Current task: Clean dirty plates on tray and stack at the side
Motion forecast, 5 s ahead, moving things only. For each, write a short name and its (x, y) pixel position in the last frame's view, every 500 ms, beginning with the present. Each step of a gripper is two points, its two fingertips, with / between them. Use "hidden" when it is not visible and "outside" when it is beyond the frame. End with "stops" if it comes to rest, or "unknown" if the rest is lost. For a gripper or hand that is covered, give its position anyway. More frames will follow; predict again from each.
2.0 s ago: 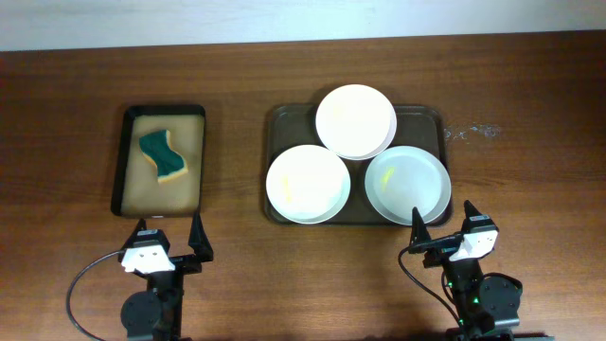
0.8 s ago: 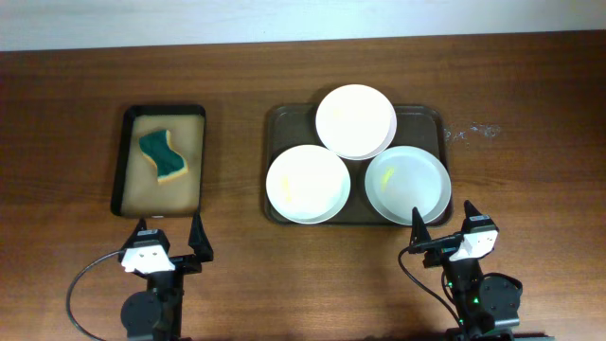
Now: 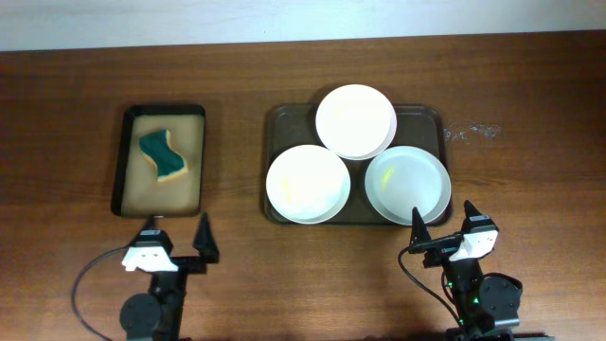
green and yellow sponge: (164, 155) (164, 155) (164, 155) (164, 155) (164, 157) (165, 159) (165, 162) (166, 164) (167, 155) (169, 150) (223, 153)
robot's left gripper: (154, 216)/(202, 212) (172, 194)/(224, 214) (155, 156)/(198, 143) (143, 143)/(176, 127) (157, 168)/(177, 157) (148, 171)/(185, 152) (162, 159)/(162, 159) (167, 170)/(167, 170) (165, 158)/(165, 158) (169, 168)/(169, 168) (226, 159)/(226, 159)

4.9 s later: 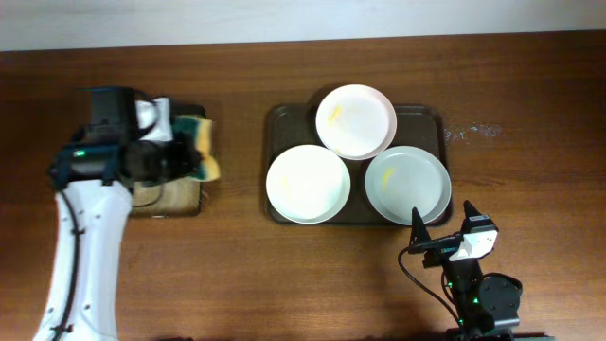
green and yellow sponge: (198, 149) (324, 170) (321, 185) (322, 186) (320, 185) (319, 185) (320, 185) (322, 185) (314, 181) (297, 169) hidden
robot's left gripper: (194, 156)/(194, 156) (321, 175)/(321, 175) (293, 186)/(322, 187) (253, 179)/(301, 179) (260, 177)/(305, 186) (250, 172)/(289, 174) (275, 176)/(301, 178) (303, 180)/(325, 186) (303, 185)/(303, 185) (310, 171)/(310, 171) (293, 186)/(293, 186)
robot's right gripper: (416, 209)/(464, 203) (416, 209)/(464, 203) (405, 210)/(453, 193) (418, 199)/(466, 182) (355, 183)/(380, 189) (346, 191)/(360, 196) (348, 201)/(352, 202) (348, 200)/(351, 201) (345, 199)/(348, 200) (346, 200)/(349, 201) (343, 196)/(344, 197)

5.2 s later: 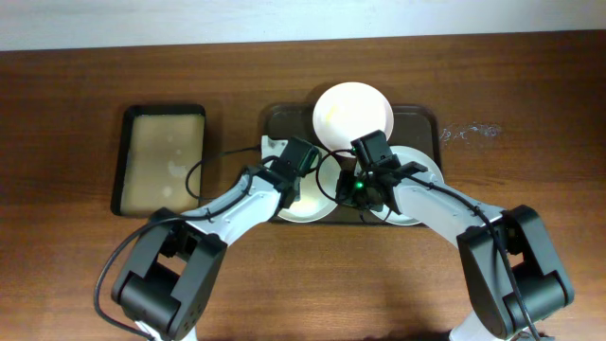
green and yellow sponge: hidden (256, 150) (170, 159) (163, 160) stops
cream white plate: (303, 183) (308, 177) (321, 146) (311, 144) (356, 129) (464, 137) (489, 140) stops
pale pink plate: (353, 119) (353, 119) (353, 119) (353, 119) (353, 119) (353, 119) (353, 119) (353, 119) (337, 137) (318, 158) (298, 177)
robot's left gripper: (269, 181)/(269, 181) (217, 141)/(217, 141) (161, 157)/(161, 157) (141, 154)/(180, 134) (132, 154)/(175, 133) (133, 156)/(175, 135) (133, 156)/(175, 135) (133, 157)/(176, 136) (133, 157)/(176, 136) (133, 157)/(176, 136) (144, 167)/(184, 148)
robot's right gripper: (341, 196)/(343, 196) (347, 189)/(347, 189) (361, 135)/(361, 135) (330, 121)/(330, 121) (367, 126)/(367, 126) (527, 158)/(531, 162) (434, 96)/(468, 113) (379, 127)/(398, 133) (370, 133)/(381, 136) (356, 143)/(356, 143) (334, 174)/(334, 174)

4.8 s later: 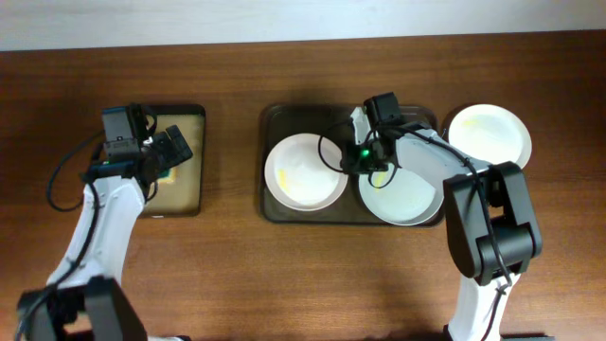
green and yellow sponge: (162, 160) (162, 160) (164, 158) (164, 154) (161, 149) (163, 150) (167, 152) (170, 154) (230, 155) (297, 170) (297, 178)
pale pink plate: (306, 171) (286, 185) (293, 186) (304, 182) (305, 182) stops
robot's left gripper: (139, 163)/(180, 143) (130, 168)/(169, 146) (150, 168)/(177, 153) (153, 161)/(172, 152) (156, 138)/(156, 138) (148, 133)/(148, 133) (161, 150)/(161, 150) (163, 144)/(163, 144) (219, 132)/(219, 132) (296, 168)/(296, 168) (290, 175)/(290, 175)
robot's right gripper: (342, 167)/(342, 167) (316, 184)/(316, 184) (337, 176)/(337, 176) (343, 174)/(343, 174) (345, 177)/(345, 177) (345, 177)/(345, 177) (343, 178)/(347, 178) (343, 174)/(343, 174) (343, 177)/(343, 177) stops

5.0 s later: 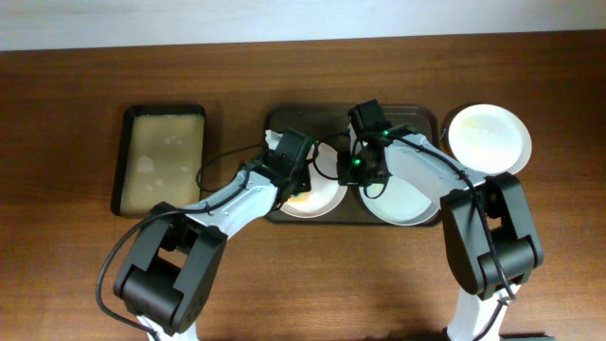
green and yellow sponge: (297, 178) (296, 150) (248, 148) (200, 147) (169, 156) (170, 164) stops
pale pink plate: (307, 178) (306, 180) (305, 180) (304, 181) (304, 181) (309, 173) (332, 141) (351, 129) (370, 117) (393, 110) (434, 122)
robot's left gripper: (290, 175)/(290, 175) (293, 147)/(293, 147) (281, 171)/(281, 171) (232, 133)/(232, 133) (165, 157)/(167, 156) (141, 155)/(174, 135) (139, 156)/(179, 131) stops
robot's right gripper: (346, 179)/(346, 179) (346, 179)/(346, 179) (346, 179)/(346, 179) (344, 180)/(345, 180) (345, 180)/(345, 180) (346, 181)/(346, 181) (372, 126)/(372, 126) (369, 92)/(369, 92) (364, 102)/(365, 102) (488, 102)/(488, 102) (531, 147)/(539, 154)

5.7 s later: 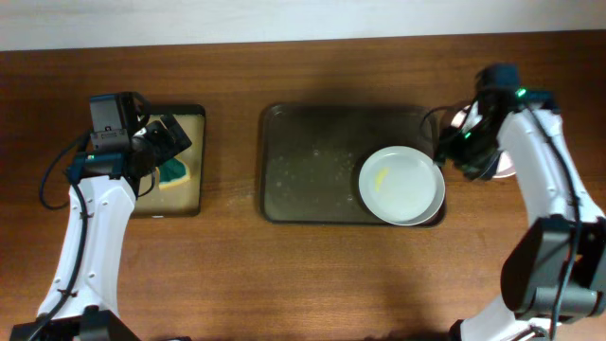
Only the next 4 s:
pale blue plate: (401, 186) (392, 184) (382, 183) (372, 181) (372, 181) (354, 177) (333, 184) stops
robot's left gripper: (139, 157)/(179, 131) (139, 157)/(179, 131) (139, 157)/(179, 131) (139, 157)/(179, 131) (139, 157)/(179, 131) (139, 157)/(179, 131) (142, 158)/(182, 132) (145, 155)/(185, 133) (156, 171)/(187, 156)
robot's right gripper: (435, 167)/(461, 176) (438, 190)/(449, 194) (436, 194)/(443, 197) (408, 195)/(414, 196) (409, 187)/(418, 189) (392, 181)/(393, 181) (365, 182)/(375, 182) (355, 169)/(380, 174) (355, 170)/(382, 175)

